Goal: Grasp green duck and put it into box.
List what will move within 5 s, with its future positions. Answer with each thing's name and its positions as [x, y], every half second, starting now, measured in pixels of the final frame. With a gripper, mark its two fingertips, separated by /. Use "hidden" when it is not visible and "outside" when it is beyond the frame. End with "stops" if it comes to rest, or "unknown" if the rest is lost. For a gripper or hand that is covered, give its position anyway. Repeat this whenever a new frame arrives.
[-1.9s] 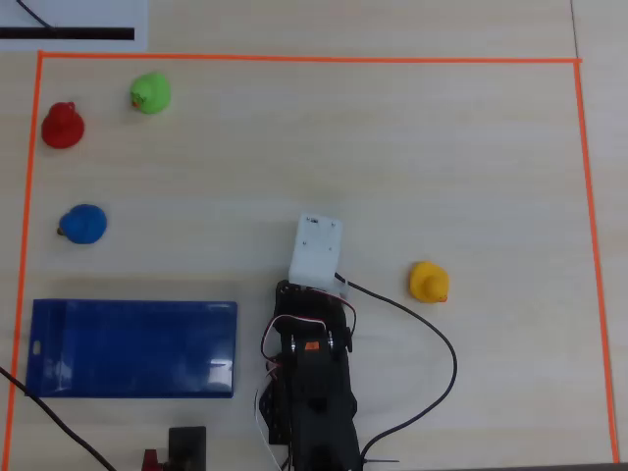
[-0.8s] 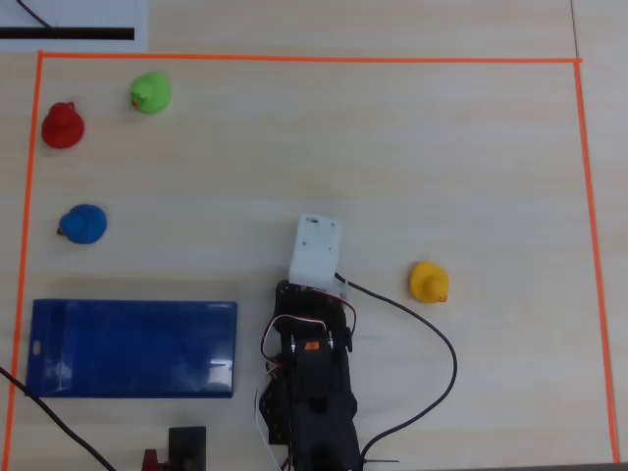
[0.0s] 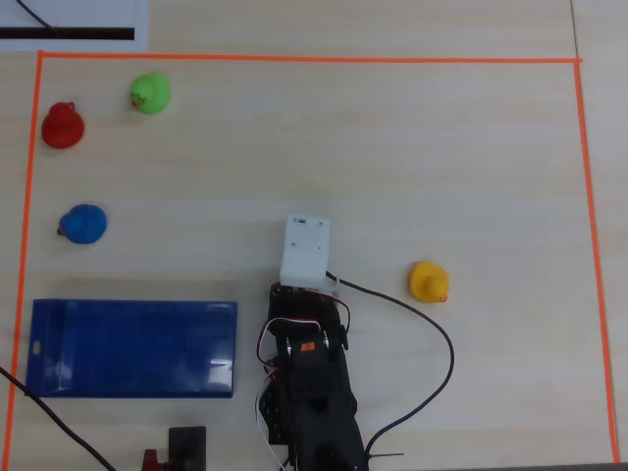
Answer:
green duck: [150, 92] [150, 92] [150, 92] [150, 92] [150, 92] [150, 92] hidden hidden hidden hidden [135, 49]
gripper: [297, 289]/[287, 287] [312, 255]/[283, 247] [342, 150]/[302, 146] [286, 132]/[242, 138] [237, 112]/[197, 123] [176, 95]/[139, 113] [151, 78]/[114, 96] [160, 66]/[125, 83] [160, 75]/[125, 90] [159, 78]/[151, 81] [157, 73]/[150, 75]

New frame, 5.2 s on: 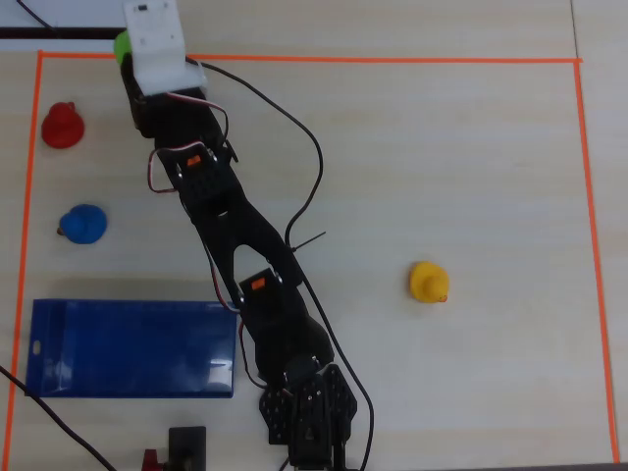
green duck: [135, 49] [137, 174] hidden hidden hidden hidden hidden hidden [157, 357] stops
gripper: [138, 42]/[130, 42] [139, 186]/[131, 186] [136, 286]/[128, 287] [155, 302]/[141, 304] [158, 300]/[151, 301] [150, 303]/[143, 304] [170, 337]/[164, 338] [176, 344]/[140, 350] [165, 211]/[165, 211] [241, 131]/[241, 131] [276, 166]/[276, 166]

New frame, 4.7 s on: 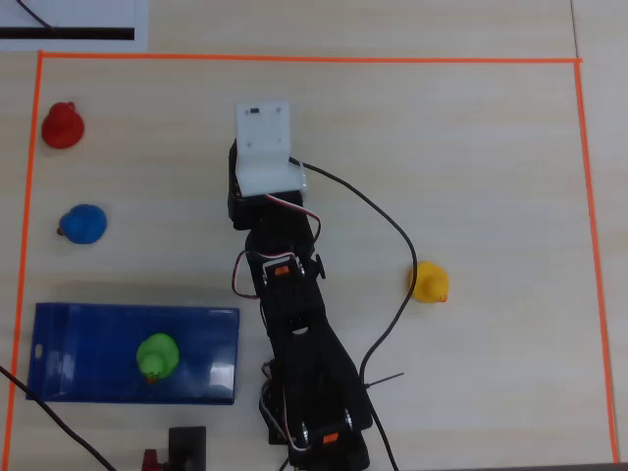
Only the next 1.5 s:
gripper: [252, 133]/[252, 133] [291, 179]/[291, 179] [300, 246]/[300, 246] [306, 290]/[299, 289]

